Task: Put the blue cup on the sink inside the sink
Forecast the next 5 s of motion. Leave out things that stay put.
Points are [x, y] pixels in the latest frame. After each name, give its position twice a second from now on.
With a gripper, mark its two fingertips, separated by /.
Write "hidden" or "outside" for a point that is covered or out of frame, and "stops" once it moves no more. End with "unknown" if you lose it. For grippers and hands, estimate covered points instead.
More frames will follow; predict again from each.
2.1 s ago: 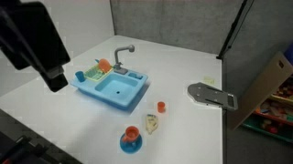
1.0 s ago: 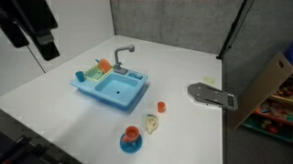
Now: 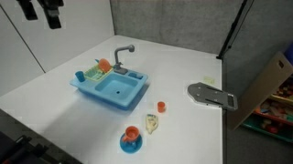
gripper: [55, 30]/[34, 22] [73, 36]/[56, 28] [74, 37]/[56, 29] [66, 32]/[47, 28] [66, 36]/[48, 34] [74, 47]/[57, 45] [75, 49]/[59, 46] [76, 51]/[60, 48] [79, 60]/[64, 57] [83, 67]/[69, 64] [83, 72]/[69, 69]

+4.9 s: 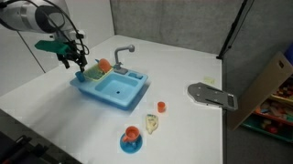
blue cup: [80, 76] [80, 76] [80, 76] [80, 76] [81, 73] [86, 66] [94, 68] [102, 69] [107, 70] [110, 71] [114, 74]
gripper: [83, 72]/[69, 69] [85, 73]/[72, 70] [87, 75]/[74, 72] [84, 77]/[77, 76] [84, 73]/[78, 72] [90, 65]/[85, 64] [103, 66]/[98, 64] [109, 70]/[104, 68] [109, 71]/[104, 69] [111, 72]/[106, 69] [117, 75]/[112, 73]

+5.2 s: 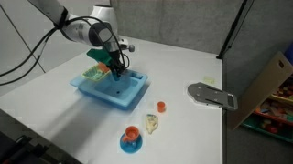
blue cup: [116, 76] [117, 80] [117, 83] stops
gripper: [119, 77]/[114, 75] [120, 81]/[116, 79] [120, 84]/[115, 82] [120, 85]/[115, 83] [123, 85]/[113, 80] [122, 80]/[111, 74] [120, 74]/[108, 69] [115, 72]/[103, 66] [110, 66]/[97, 60] [104, 49]/[91, 44] [95, 36]/[80, 32]

